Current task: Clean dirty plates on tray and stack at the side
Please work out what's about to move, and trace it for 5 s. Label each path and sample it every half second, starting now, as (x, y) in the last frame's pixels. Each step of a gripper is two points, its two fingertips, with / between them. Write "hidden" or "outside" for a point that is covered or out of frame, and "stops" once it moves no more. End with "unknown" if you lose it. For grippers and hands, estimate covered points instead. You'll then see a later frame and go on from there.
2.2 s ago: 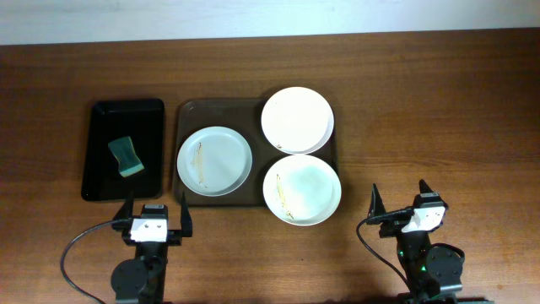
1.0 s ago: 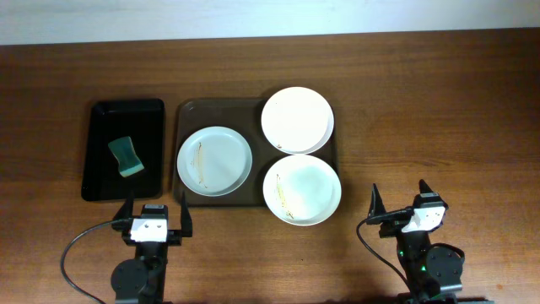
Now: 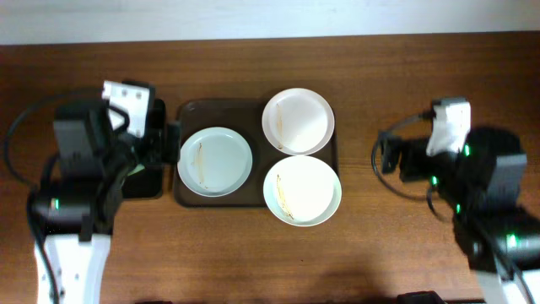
green and yellow sponge: (126, 156) (126, 156) (126, 156) (126, 157) (142, 144) (170, 120) (190, 139) (200, 163) (212, 167) (209, 162) (195, 157)
robot's left gripper: (124, 116)/(176, 124) (118, 153)/(154, 133) (116, 156)/(134, 146) (120, 161)/(130, 155) (131, 128)/(131, 128) (163, 120)/(163, 120) (195, 139)/(195, 139) (216, 163)/(216, 163) (199, 141)/(199, 141) (194, 131)/(194, 131) (190, 168)/(190, 168)
robot's right gripper: (380, 132)/(429, 124) (316, 118)/(353, 116) (275, 140)/(310, 134) (276, 142)/(311, 136) (281, 130)/(298, 130) (248, 159)/(255, 160) (250, 159)/(250, 159) stops

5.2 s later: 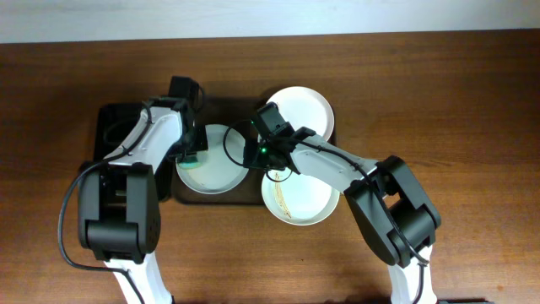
green and yellow sponge: (189, 155) (171, 114) (167, 118) (167, 118) (167, 119) (167, 118) (168, 117) (167, 118) (167, 118) (167, 119) (167, 123)
pale blue plate: (213, 159) (236, 139) (261, 96) (266, 96) (285, 131) (409, 144) (408, 149) stops
pale green plate: (300, 189) (300, 189) (300, 189) (300, 189) (300, 189) (300, 189) (300, 189) (300, 189) (243, 176) (217, 170) (218, 163)
robot's left gripper: (189, 150)/(189, 150) (165, 105)/(165, 105) (166, 110)/(166, 110) (166, 110)/(166, 110) (166, 111)/(166, 111) (167, 110)/(167, 110) (167, 108)/(167, 108) (167, 109)/(167, 109) stops
robot's right gripper: (248, 160)/(248, 160) (277, 120)/(277, 120) (287, 97)/(287, 97) (286, 94)/(286, 94) (312, 111)/(313, 111) (439, 165)/(439, 165) (337, 92)/(364, 98) (328, 184)/(345, 184) (295, 193)/(295, 193) (241, 164)/(260, 165) (250, 161)/(260, 162)

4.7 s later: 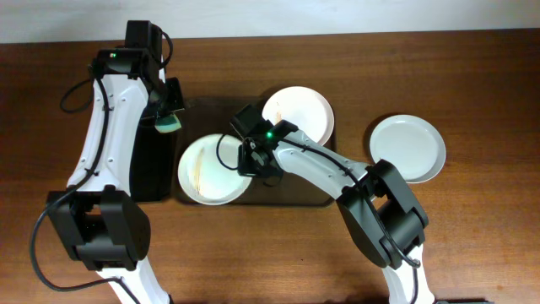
green and yellow sponge: (167, 119) (171, 128) (188, 146) (198, 150) (199, 160) (202, 164) (200, 162) (193, 155) (197, 138) (202, 122) (199, 134)
pale green plate: (215, 169) (218, 160) (217, 157) (217, 158) (217, 164) (218, 162) (217, 153) (213, 156) (214, 158) stops
robot's left gripper: (167, 111)/(167, 111) (169, 118)/(169, 118) (193, 147)/(193, 147) (197, 141)/(197, 141) (214, 135)/(214, 135) (207, 178)/(207, 178) (207, 157)/(207, 157) (192, 149)/(192, 149) (213, 115)/(213, 115) (205, 115)/(205, 115) (206, 143)/(206, 143)

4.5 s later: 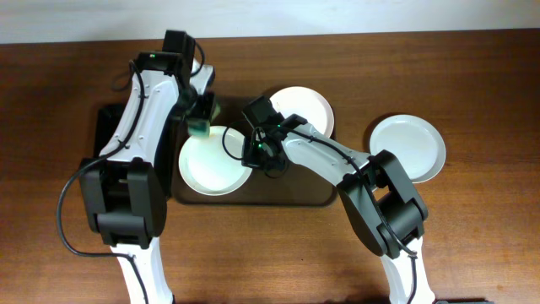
green and yellow sponge: (202, 122) (199, 134) (197, 146) (195, 145) (194, 124) (192, 113) (190, 116) (191, 118) stops
pale green plate: (215, 160) (215, 160) (216, 160) (228, 153) (257, 135) (280, 126) (294, 130) (340, 137) (394, 145) (406, 146) (407, 146)
robot's left gripper: (205, 115)/(205, 115) (206, 143)/(206, 143) (207, 143)/(207, 143) (220, 150)/(220, 150) (195, 107)/(195, 107) (190, 111)/(190, 111) (189, 114)/(189, 114) (195, 115)/(195, 115) stops
robot's right gripper: (251, 163)/(251, 163) (251, 162)/(251, 162) (252, 162)/(252, 162) (252, 162)/(252, 162) (263, 160)/(263, 160) (303, 121)/(303, 121) (308, 131)/(308, 131) (454, 155)/(454, 155) (380, 107)/(400, 114) (320, 137)/(330, 140) (317, 152)/(321, 152)

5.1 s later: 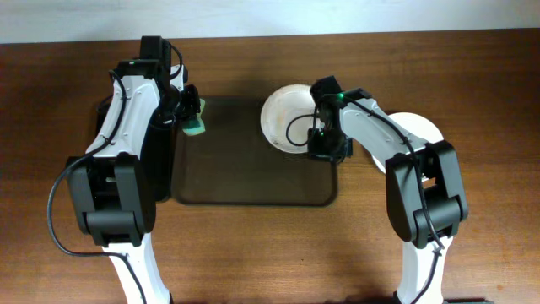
green and yellow sponge: (194, 119) (194, 119) (193, 118) (193, 118) (193, 119) (193, 122) (209, 119) (231, 125) (235, 128) stops
pinkish white plate: (295, 118) (297, 130) (298, 140) (294, 141) (281, 141) (262, 140) (252, 137) (249, 134) (246, 131) (244, 129) (242, 127)
robot's left gripper: (195, 116)/(195, 116) (195, 115)/(195, 115) (194, 115)/(194, 115) (194, 115)/(194, 115) (194, 115)/(194, 115) (194, 119)/(194, 119) (199, 121)/(199, 121) (244, 128)/(244, 128) (223, 142)/(223, 142) (229, 143)/(229, 143) (227, 123)/(227, 123)
robot's right gripper: (318, 159)/(322, 159) (311, 132)/(327, 135) (299, 159)/(316, 157) (319, 136)/(339, 136) (294, 151)/(313, 151) (287, 133)/(299, 136) (284, 138)/(285, 138) (283, 138)/(284, 138) (280, 140)/(280, 140) (277, 132)/(277, 133) (276, 134)/(277, 134)

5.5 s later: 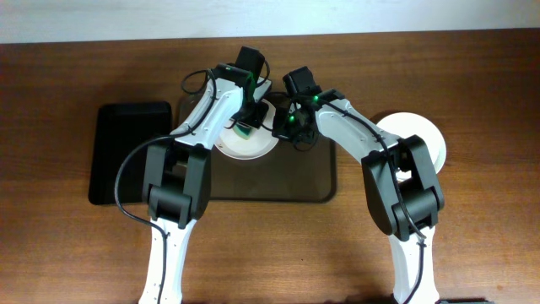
green and yellow sponge: (245, 126) (243, 132) (241, 138) (229, 142) (222, 136) (206, 115) (198, 109) (206, 115) stops
pinkish white plate: (245, 127) (246, 130) (246, 133) (245, 136) (245, 134) (258, 127) (290, 100) (279, 117) (261, 142) (263, 144) (266, 143)
robot's left gripper: (253, 120)/(253, 120) (232, 137)/(232, 137) (232, 134)/(232, 134) (230, 124)/(230, 124) (254, 122)/(254, 122) (210, 92)/(210, 92) (199, 99)/(199, 99) (208, 108)/(208, 108) stops
robot's right gripper: (278, 135)/(278, 135) (278, 135)/(278, 135) (279, 135)/(279, 135) (279, 135)/(279, 135) (279, 136)/(280, 136) (279, 136)/(279, 136) (333, 96)/(333, 96) (309, 124)/(309, 124) (292, 131)/(310, 136) (286, 138)/(292, 137) (298, 134)/(308, 133)

